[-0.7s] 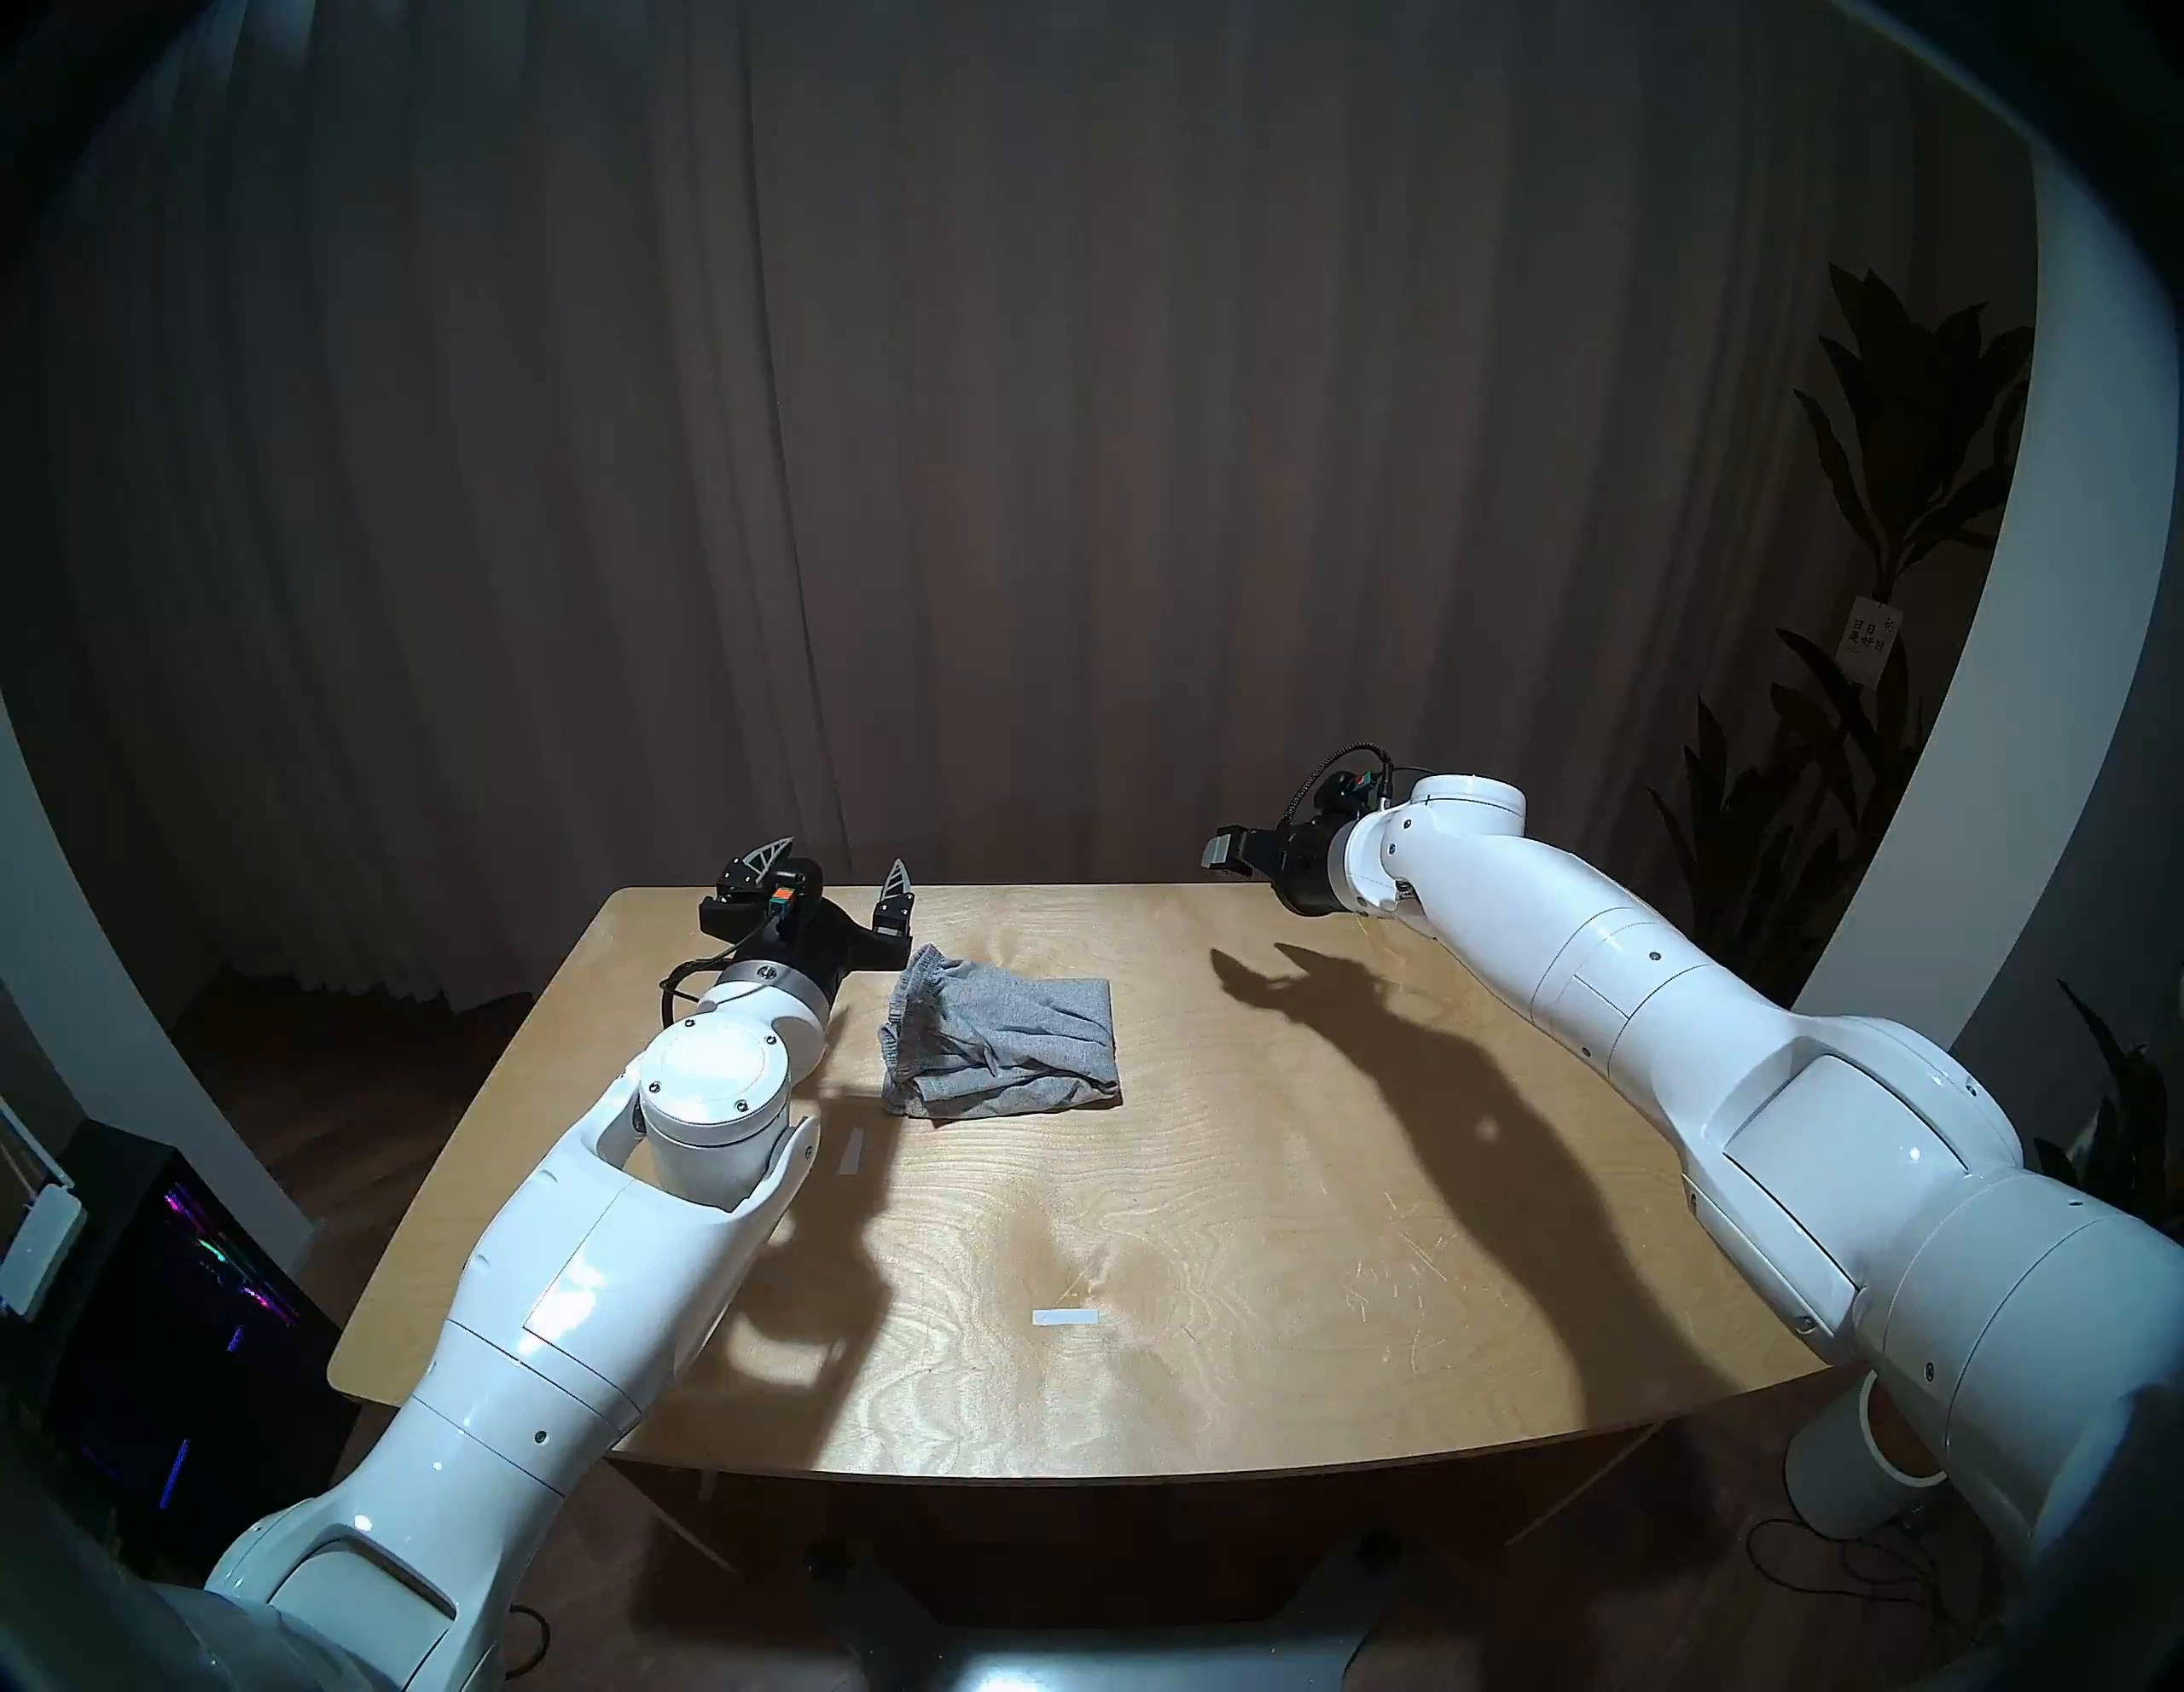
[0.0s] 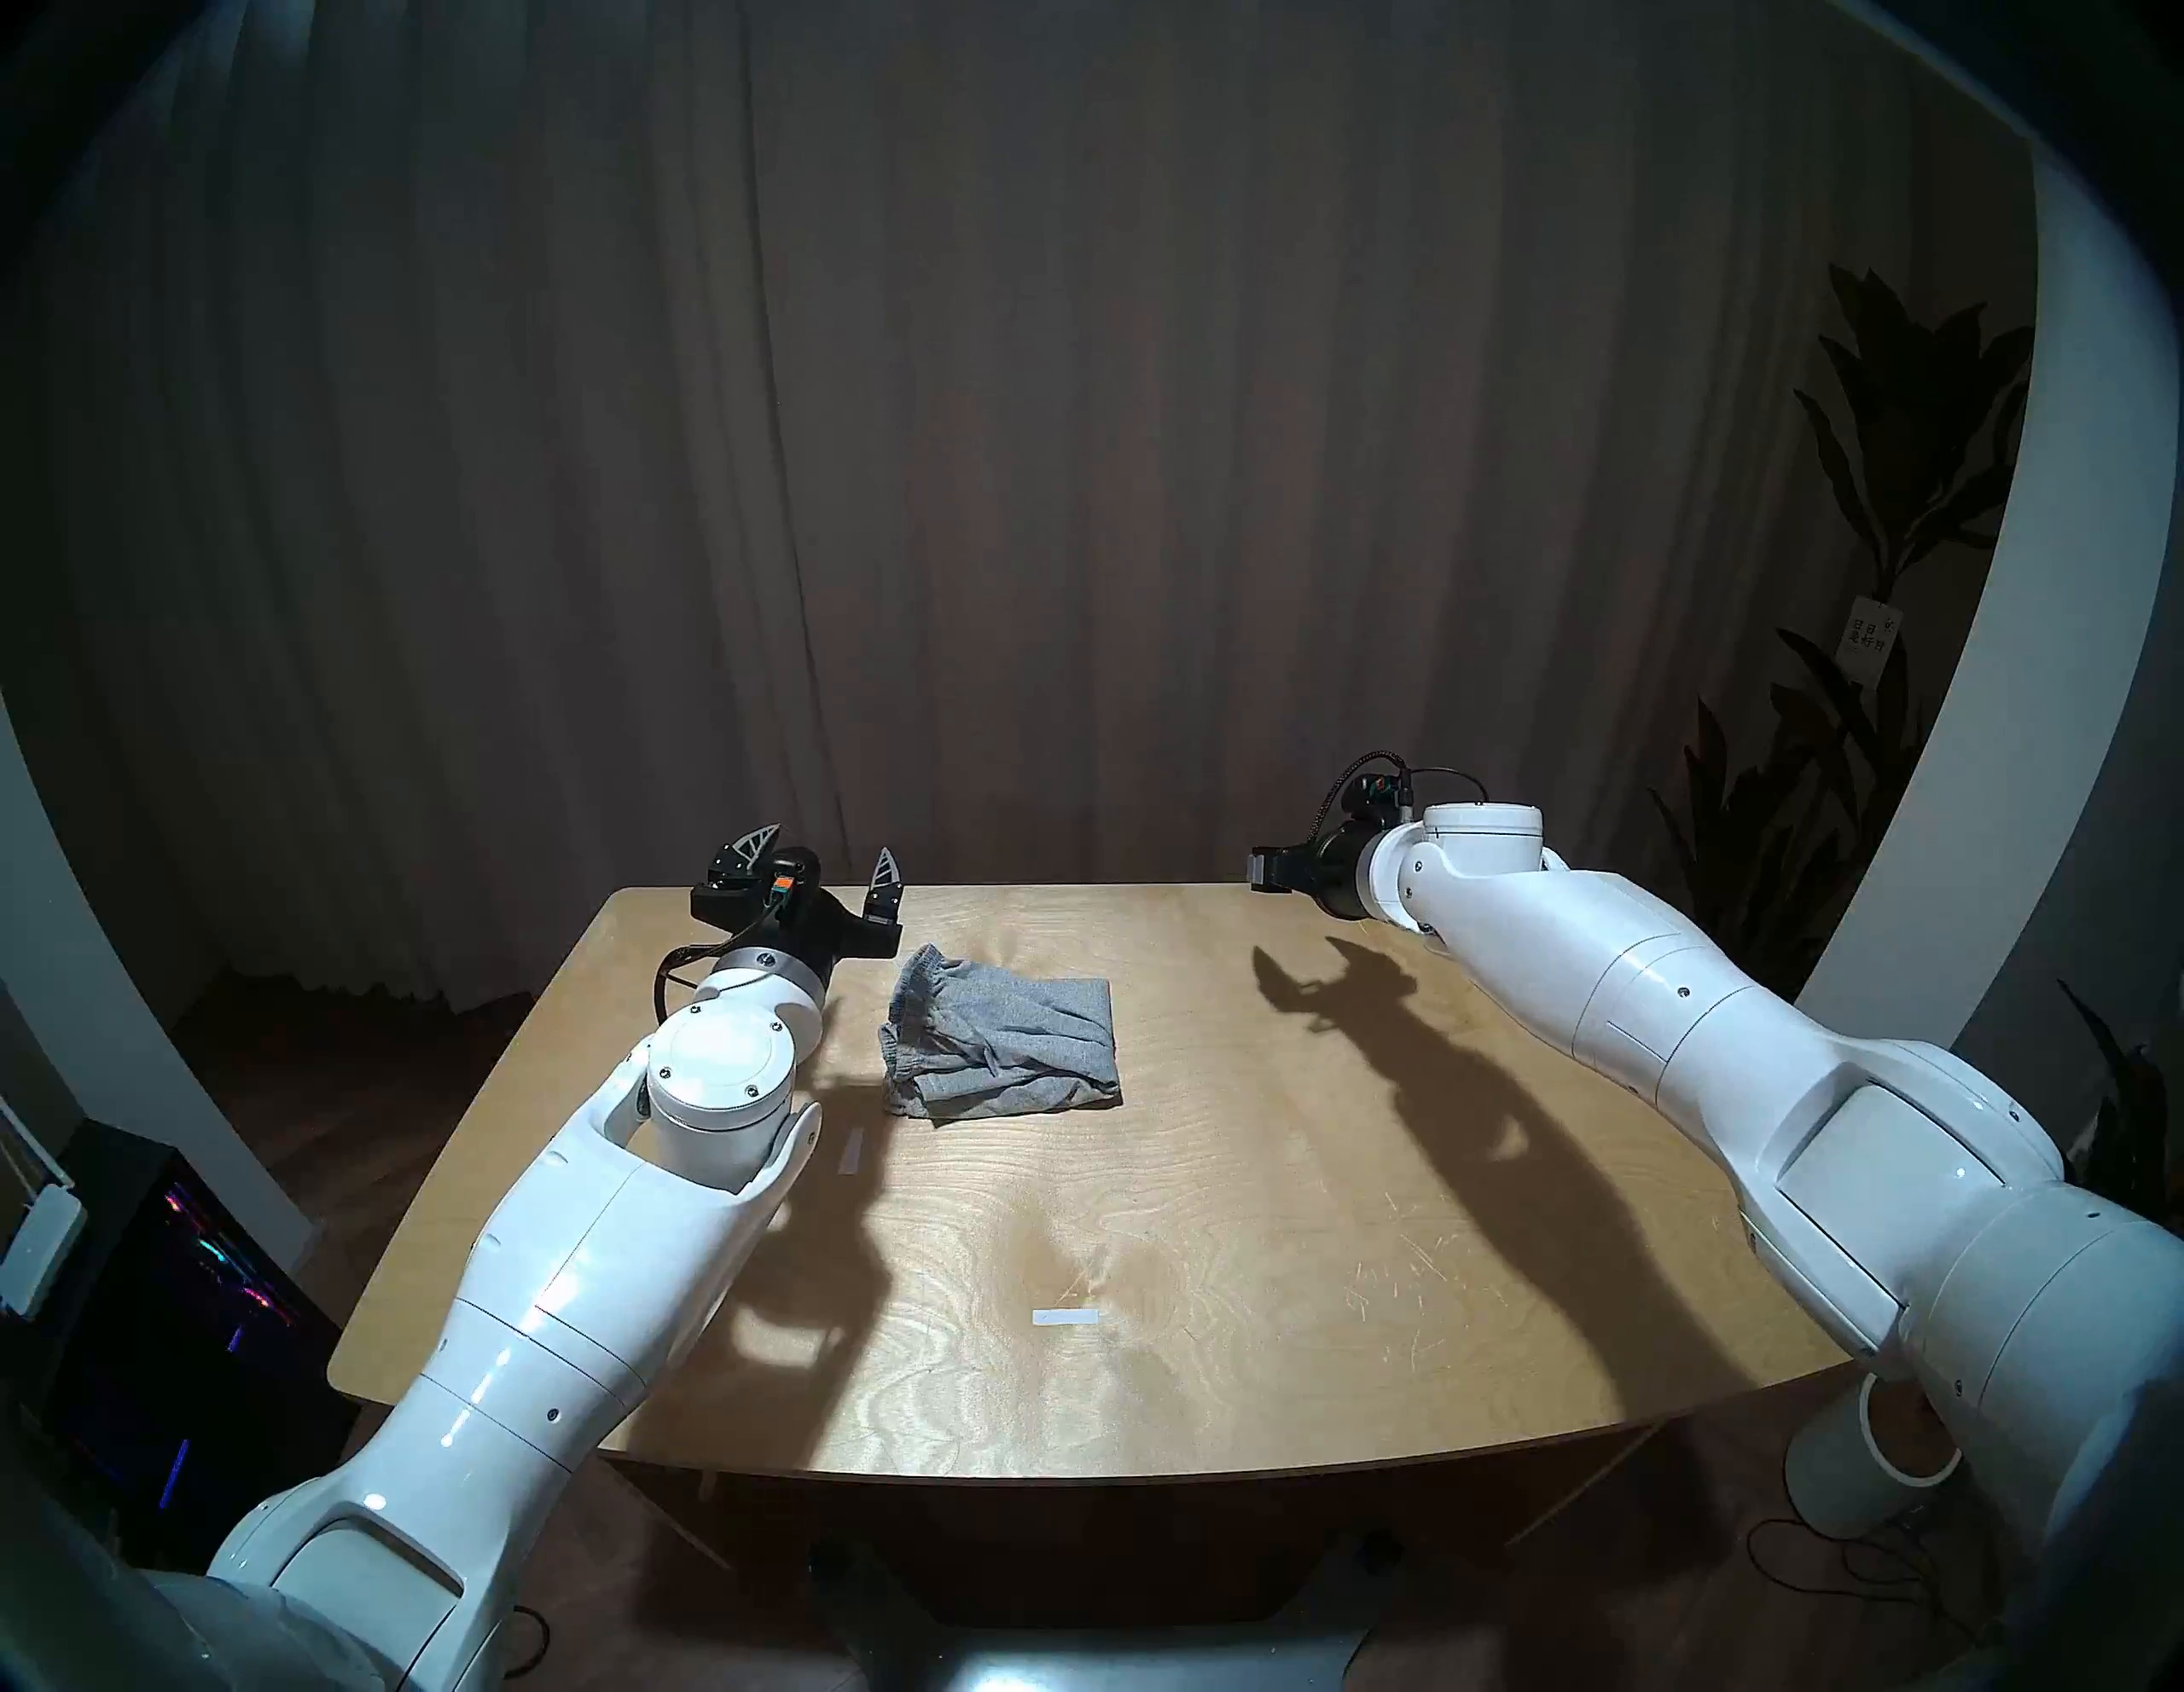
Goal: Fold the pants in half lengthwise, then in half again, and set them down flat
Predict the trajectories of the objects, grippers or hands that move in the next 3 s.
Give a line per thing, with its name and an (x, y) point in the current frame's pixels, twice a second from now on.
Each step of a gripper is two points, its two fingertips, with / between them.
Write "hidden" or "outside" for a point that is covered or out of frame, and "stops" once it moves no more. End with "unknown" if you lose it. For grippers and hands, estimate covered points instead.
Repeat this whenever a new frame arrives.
robot's left gripper: (783, 830)/(878, 852) (748, 826)/(841, 850) (699, 821)/(794, 837) (704, 828)/(796, 837) (731, 842)/(814, 842) stops
robot's right gripper: (1322, 868)/(1250, 864) (1348, 883)/(1274, 888) (1366, 846)/(1289, 854) (1438, 831)/(1357, 828) (1512, 788)/(1434, 759) (1486, 854)/(1409, 832) (1451, 822)/(1376, 815)

